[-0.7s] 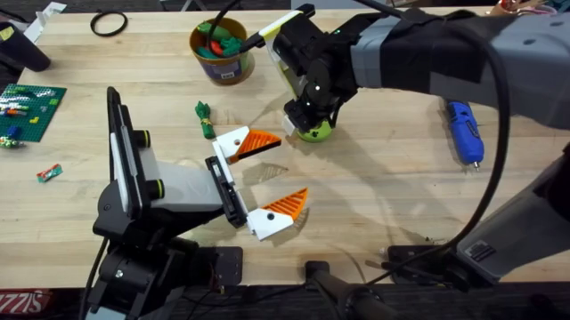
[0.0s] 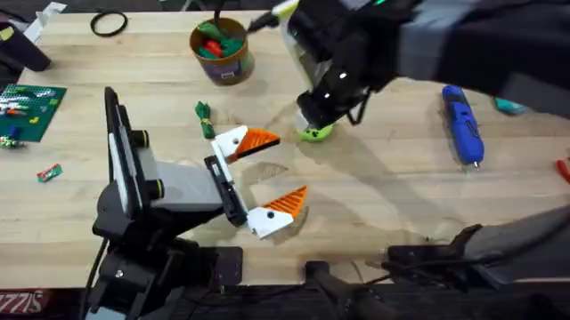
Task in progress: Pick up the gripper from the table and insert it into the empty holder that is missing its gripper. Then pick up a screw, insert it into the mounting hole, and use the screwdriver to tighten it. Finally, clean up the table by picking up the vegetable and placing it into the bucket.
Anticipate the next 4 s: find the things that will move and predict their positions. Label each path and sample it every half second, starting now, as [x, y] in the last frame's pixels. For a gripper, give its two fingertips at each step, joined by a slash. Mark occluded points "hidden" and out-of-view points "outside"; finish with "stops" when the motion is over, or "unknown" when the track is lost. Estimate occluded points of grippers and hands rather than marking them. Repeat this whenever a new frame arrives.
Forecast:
right gripper: [317, 117]/[333, 105] [316, 123]/[332, 111] [315, 129]/[331, 116] [313, 134]/[330, 121] [313, 132]/[329, 120] [314, 130]/[327, 119] [315, 129]/[326, 120] stops

